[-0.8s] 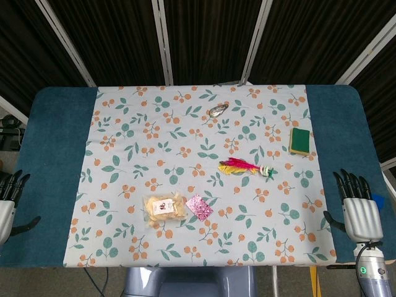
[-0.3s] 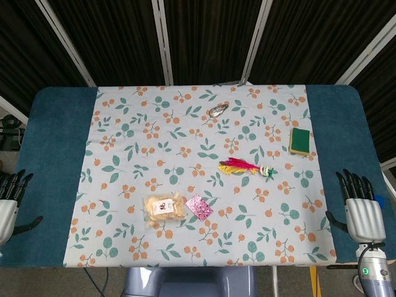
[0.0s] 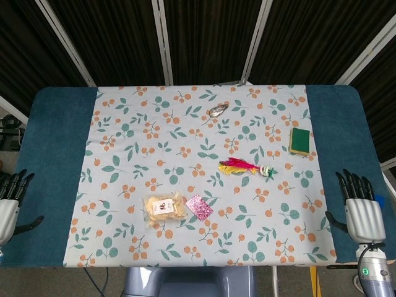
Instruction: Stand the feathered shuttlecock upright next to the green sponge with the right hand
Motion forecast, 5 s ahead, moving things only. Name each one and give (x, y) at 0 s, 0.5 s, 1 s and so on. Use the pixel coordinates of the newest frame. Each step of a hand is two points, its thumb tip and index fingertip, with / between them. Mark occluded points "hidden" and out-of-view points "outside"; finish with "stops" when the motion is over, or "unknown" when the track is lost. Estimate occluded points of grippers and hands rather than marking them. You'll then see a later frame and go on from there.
feathered shuttlecock: (244, 167) (244, 167) (244, 167) (244, 167) (244, 167) (244, 168) (241, 168) (241, 161) (252, 160) (259, 161) (267, 167)
right robot hand: (326, 212)/(337, 173) (294, 195)/(299, 165) (261, 181)/(263, 161) (235, 173)/(238, 160) (228, 170)/(231, 160) (228, 168)/(230, 162) (225, 166)/(227, 162) (233, 154)/(234, 151) (253, 154)/(256, 150) (267, 157)/(270, 152) (270, 163)/(274, 158)

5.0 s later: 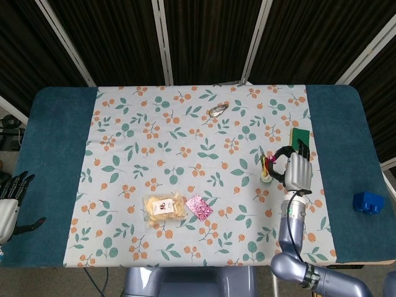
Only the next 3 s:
feathered shuttlecock: (267, 167) (270, 166) (277, 168) (286, 175) (291, 179) stops
right robot hand: (270, 163)/(274, 158) (276, 163)/(280, 160) (285, 168)/(289, 165) (296, 180)/(311, 156) (306, 185)/(329, 150) (315, 190)/(334, 155) (321, 202)/(332, 163)

